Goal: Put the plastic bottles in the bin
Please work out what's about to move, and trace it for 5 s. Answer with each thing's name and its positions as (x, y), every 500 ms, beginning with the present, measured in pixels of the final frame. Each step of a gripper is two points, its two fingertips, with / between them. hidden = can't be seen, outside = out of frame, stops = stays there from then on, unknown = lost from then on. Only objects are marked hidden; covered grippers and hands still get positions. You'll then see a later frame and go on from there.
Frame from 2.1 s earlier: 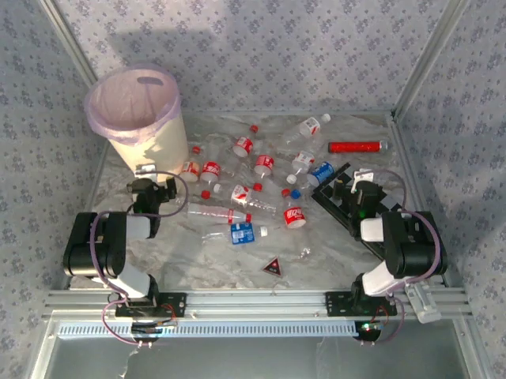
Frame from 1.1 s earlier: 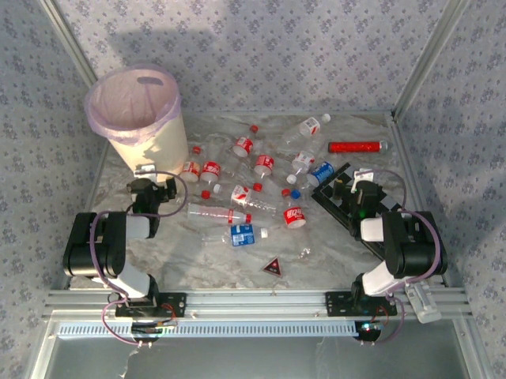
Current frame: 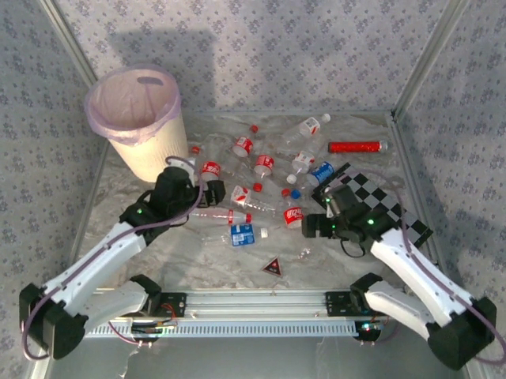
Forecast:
clear bottle with red label and red cap: (296, 227) (300, 217) (304, 208) (299, 194) (281, 170) (263, 144) (129, 69) (128, 100) (144, 119) (149, 128) hidden
robot's left gripper: (197, 186)/(221, 185) (231, 189)/(252, 186) (240, 189)/(259, 182) (274, 190)/(289, 185) (284, 187)/(295, 184) (259, 145)/(270, 144) (124, 75)/(139, 69) (121, 104)/(134, 102) (140, 128)/(151, 127) (143, 137)/(163, 136) (133, 118)/(159, 118)
robot's right gripper: (307, 226)/(334, 226) (293, 238)/(317, 237) (300, 236)/(310, 234) (300, 204)/(307, 204) (287, 203)/(293, 203) (291, 194)/(311, 193) (296, 203)/(318, 203) (299, 206)/(322, 206) (301, 212)/(324, 213) (299, 216)/(323, 216) (310, 198)/(332, 204)

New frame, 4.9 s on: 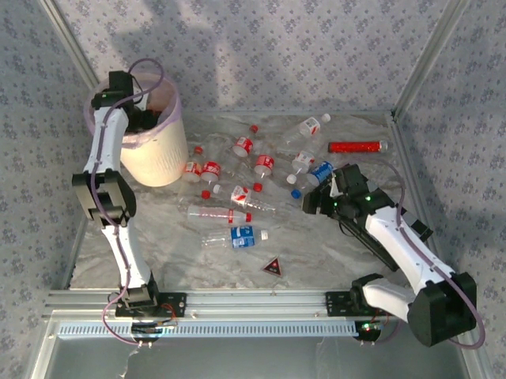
clear bottle with blue label and blue cap: (323, 172) (323, 172) (323, 172) (321, 167) (319, 161) (289, 160) (265, 164) (212, 125) (159, 85) hidden hidden
robot's left gripper: (137, 127)/(161, 127) (118, 96)/(154, 99) (175, 144)/(205, 152) (196, 168)/(222, 174) (205, 168)/(229, 170) (238, 166)/(258, 163) (261, 173)/(279, 171) (266, 166)/(275, 165) (195, 95)/(206, 94) (121, 82)/(133, 79) (137, 112)/(148, 111)
robot's right gripper: (307, 205)/(332, 210) (301, 184)/(322, 193) (298, 188)/(311, 199) (293, 188)/(304, 199) (296, 186)/(301, 190) (284, 198)/(291, 198) (271, 210)/(276, 208) (268, 209)/(275, 205) (273, 212)/(295, 204) (278, 213)/(302, 205) (281, 214)/(306, 206)

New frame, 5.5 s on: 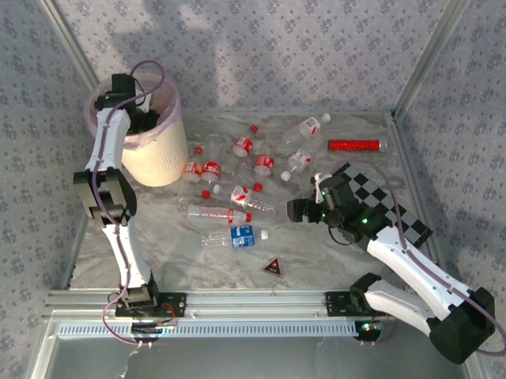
clear bottle with red-white label and white cap: (304, 156) (304, 156) (304, 156) (305, 156) (305, 156) (304, 158) (303, 164) (295, 175) (290, 180) (270, 151) (168, 89)
robot's left gripper: (148, 129)/(158, 128) (142, 133)/(168, 131) (120, 106)/(152, 106) (178, 162)/(209, 169) (218, 185)/(242, 185) (231, 180)/(251, 176) (249, 170)/(267, 163) (280, 170)/(295, 167) (288, 175)/(299, 173) (276, 150)/(285, 148) (151, 69)/(165, 65)
robot's right gripper: (291, 205)/(319, 202) (302, 200)/(330, 202) (298, 172)/(324, 183) (290, 159)/(313, 171) (289, 162)/(309, 174) (296, 164)/(310, 172) (298, 180)/(313, 181) (288, 198)/(298, 195) (283, 204)/(292, 201) (286, 203)/(306, 199) (293, 204)/(316, 201)

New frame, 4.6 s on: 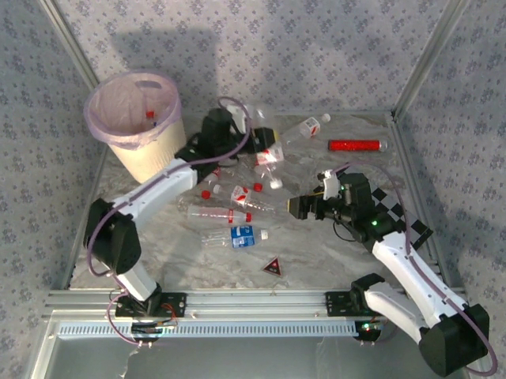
clear bottle with red-white label and white cap: (265, 144) (144, 76) (129, 99) hidden (145, 126) stops
clear bottle with red-white label and white cap: (304, 131) (304, 131) (304, 131) (304, 131) (304, 131) (304, 131) (304, 131) (304, 131) (304, 131) (306, 131) (285, 143)
robot's left gripper: (265, 137)/(275, 135) (133, 68)/(147, 64) (121, 93)/(134, 89) (144, 124)/(156, 123) (139, 126)/(164, 123) (105, 106)/(140, 103) (177, 177)/(205, 178) (179, 185)/(205, 183) (173, 183)/(199, 181) (186, 181)/(211, 179) (217, 163)/(235, 157)
robot's right gripper: (289, 202)/(310, 198) (293, 204)/(316, 203) (293, 208)/(316, 206) (293, 208)/(317, 206) (287, 212)/(311, 205) (311, 171)/(331, 181) (294, 131)/(311, 149) (278, 131)/(293, 149) (285, 137)/(295, 149) (292, 139)/(302, 147) (261, 188)/(271, 186)

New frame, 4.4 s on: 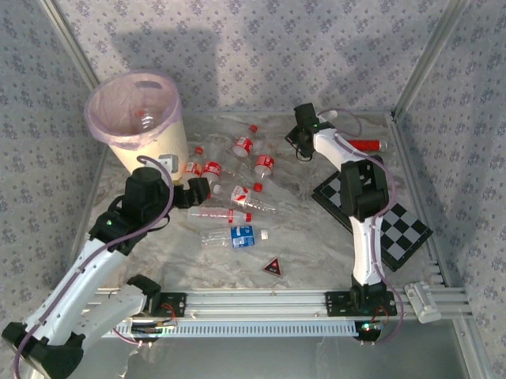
clear bottle with red-white label and white cap: (310, 129) (289, 140) (268, 152) (241, 154) (192, 116) (143, 79) (136, 91) (140, 113) (142, 116) (144, 119) (145, 121)
robot's left gripper: (180, 183)/(206, 181) (213, 166)/(233, 161) (232, 168)/(250, 162) (244, 168)/(252, 165) (227, 135)/(235, 133) (133, 76)/(145, 72) (135, 110)/(145, 108) (144, 123)/(154, 122) (141, 123)/(160, 122) (117, 104)/(149, 102) (137, 128)/(172, 128)
robot's right gripper: (292, 140)/(301, 148) (264, 174)/(275, 173) (250, 200)/(259, 195) (250, 198)/(258, 193) (254, 199)/(275, 187) (278, 202)/(303, 193) (290, 206)/(316, 198) (293, 207)/(320, 199) (289, 212)/(315, 202) (275, 219)/(295, 198) (261, 209)/(273, 186)

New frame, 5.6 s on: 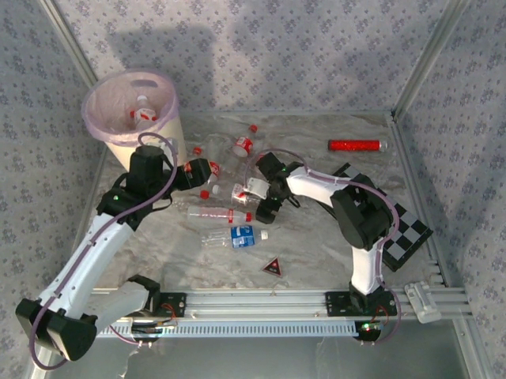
clear bottle with red-white label and white cap: (248, 197) (252, 195) (271, 168) (271, 156) (269, 149) (245, 122) (159, 75) (140, 96) (147, 109) stops
robot's left gripper: (180, 172)/(206, 166) (186, 172)/(209, 164) (203, 167)/(222, 157) (253, 168)/(270, 160) (268, 156)/(278, 152) (253, 129)/(262, 127) (147, 78)/(160, 76) (136, 106)/(149, 104) (146, 122)/(157, 121) (143, 124)/(166, 121) (132, 112)/(160, 109)
robot's right gripper: (262, 217)/(271, 195) (269, 208)/(275, 194) (288, 189)/(296, 180) (283, 183)/(293, 178) (280, 182)/(289, 177) (285, 186)/(309, 177) (291, 200)/(316, 192) (294, 203)/(319, 196) (296, 204)/(322, 198) (298, 203)/(323, 199) (300, 201)/(323, 203)

